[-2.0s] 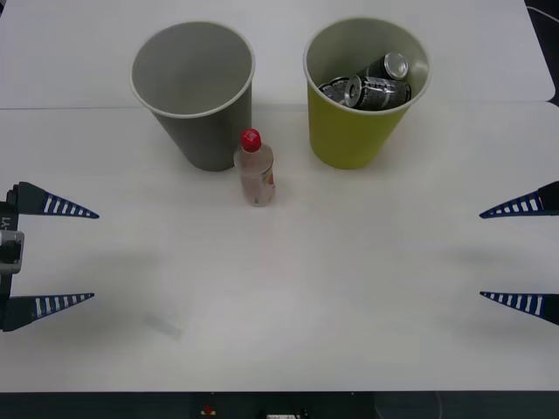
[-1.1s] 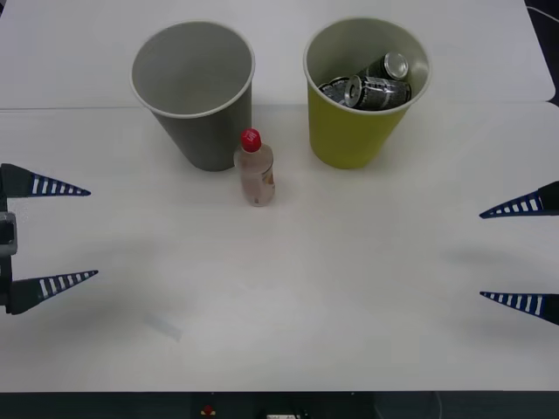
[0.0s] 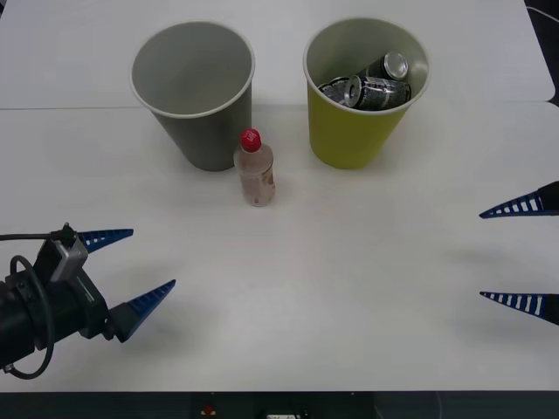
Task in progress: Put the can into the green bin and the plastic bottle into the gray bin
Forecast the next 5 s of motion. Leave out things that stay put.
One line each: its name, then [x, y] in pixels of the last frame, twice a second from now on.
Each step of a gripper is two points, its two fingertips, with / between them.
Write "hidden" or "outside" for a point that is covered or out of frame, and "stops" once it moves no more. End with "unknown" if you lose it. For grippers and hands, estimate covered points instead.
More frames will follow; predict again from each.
clear plastic bottle with red cap: [255, 170] [255, 170] [255, 170] [255, 170] [255, 170] [256, 170] [258, 168] [260, 165] [264, 162] [270, 157] [269, 162]
robot's left gripper: [170, 283]/[131, 235] [191, 267]/[143, 235] [207, 255]/[152, 234] [243, 240]/[191, 223] [271, 222]/[219, 207] [290, 202]/[239, 189] [295, 183]/[245, 172] [298, 171]/[247, 162] [295, 163]/[250, 155] [281, 161]/[269, 159] [282, 169]/[271, 166]

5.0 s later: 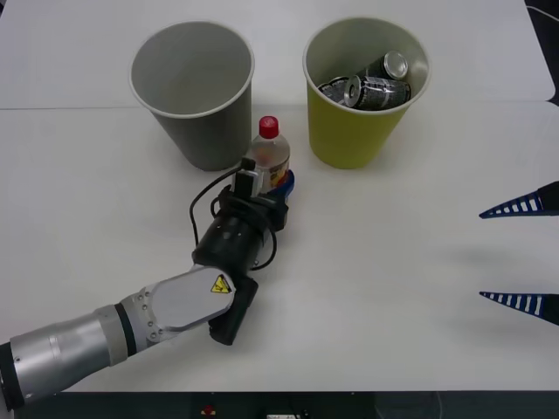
clear plastic bottle with red cap: [269, 162] [264, 172] [242, 162] [219, 149] [198, 128] [178, 81] [166, 42] [174, 22] [178, 15] [180, 13] [184, 24]
robot's left gripper: [282, 169]/[271, 166] [280, 179]/[269, 174] [268, 182]/[258, 176] [244, 178]/[235, 172] [210, 153]/[201, 145] [190, 100]/[181, 91] [172, 55]/[162, 46] [177, 32]/[166, 24] [193, 21]/[181, 15] [186, 21]/[174, 13] [193, 30]/[165, 9]

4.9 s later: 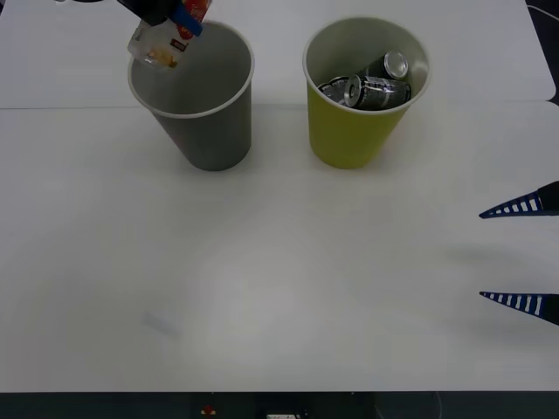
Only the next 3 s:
clear plastic bottle with red cap: [183, 12] [196, 103] [194, 104] [197, 101] stops
robot's left gripper: [190, 28]/[167, 11] [205, 34]/outside [207, 50]/[170, 17] [212, 94]/[179, 54] [195, 150]/[169, 98] [172, 198]/[156, 133] [144, 238]/[134, 166]

